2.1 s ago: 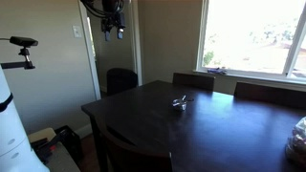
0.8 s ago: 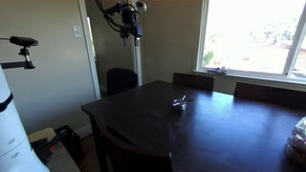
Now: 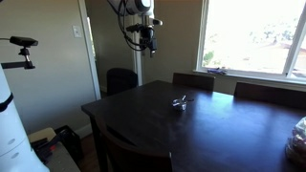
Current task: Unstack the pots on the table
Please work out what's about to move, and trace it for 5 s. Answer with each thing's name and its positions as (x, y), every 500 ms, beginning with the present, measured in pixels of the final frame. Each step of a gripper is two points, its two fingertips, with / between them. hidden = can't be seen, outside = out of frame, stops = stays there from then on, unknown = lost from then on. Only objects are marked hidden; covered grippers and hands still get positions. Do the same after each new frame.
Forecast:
gripper: (153, 57)/(145, 56) (155, 60)/(148, 58) (159, 65)/(152, 63) (166, 77)/(159, 74) (170, 84)/(163, 80) (177, 85)/(169, 82) (181, 84)/(171, 83) (183, 85)/(173, 83) (183, 93)/(173, 91) (182, 98)/(172, 96) (182, 101)/(172, 98)

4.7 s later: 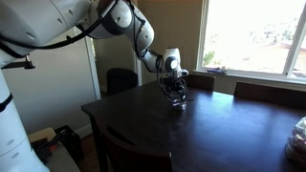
small steel pot: (180, 103) (180, 103) (180, 103) (180, 103) (178, 104) (175, 107) (172, 110) stops
large steel pot: (180, 105) (180, 105) (180, 105) (180, 105) (179, 106) (176, 109) (172, 112) stops
gripper: (182, 100)/(172, 97) (182, 102)/(172, 99) (180, 104)/(170, 101) (180, 106)/(169, 103) (177, 106)/(166, 103) (174, 109)/(161, 106) (169, 110)/(156, 108) (168, 107)/(154, 106) (170, 102)/(157, 101) (170, 106)/(157, 105) (169, 107)/(162, 106)

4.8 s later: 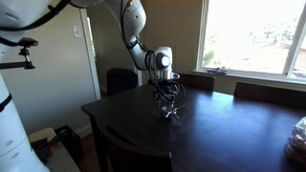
gripper: (169, 108)/(160, 106) (169, 105)/(164, 104) (173, 108)/(166, 107) (173, 107)/(168, 106) (173, 107)/(168, 106) (173, 107)/(168, 106) (172, 107)/(168, 106) (169, 104)/(167, 104) (167, 105)/(167, 105) (167, 103)/(167, 103) (166, 95)/(165, 95)

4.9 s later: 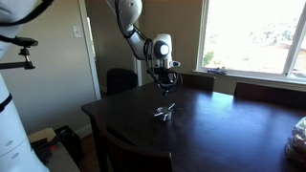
small steel pot: (164, 112) (164, 112) (164, 112) (164, 112) (165, 112) (165, 112) (166, 113) (166, 113) (167, 108) (166, 102) (161, 96)
gripper: (166, 96)/(165, 96) (164, 93)/(162, 93) (167, 101)/(163, 101) (166, 108)/(162, 107) (166, 109)/(160, 108) (166, 111)/(160, 110) (164, 112)/(162, 111) (163, 111)/(163, 111) (164, 108)/(163, 108) (163, 101)/(163, 101) (157, 95)/(157, 95)

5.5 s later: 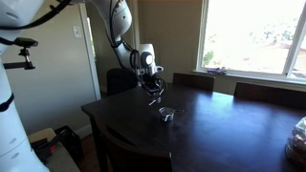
gripper: (153, 97)/(153, 97) (153, 101)/(152, 101) (155, 101)/(151, 101) (161, 97)/(151, 96) (167, 96)/(155, 95) (174, 101)/(163, 98) (176, 106)/(166, 104) (178, 110)/(168, 107) (179, 113)/(169, 110) (178, 114)/(171, 111) (175, 114)/(172, 114)

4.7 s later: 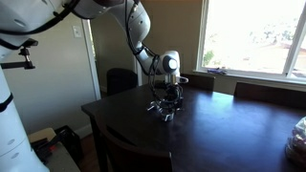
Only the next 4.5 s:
large steel pot: (167, 114) (168, 112) (169, 111) (171, 110) (172, 109) (174, 109) stops
gripper: (177, 114)/(171, 112) (174, 114)/(173, 114) (174, 112)/(173, 112) (175, 110)/(174, 110) (178, 107)/(177, 107) (179, 107)/(178, 107) (180, 102)/(179, 103) (179, 99)/(178, 99) (183, 100)/(175, 102) (185, 101)/(175, 101)

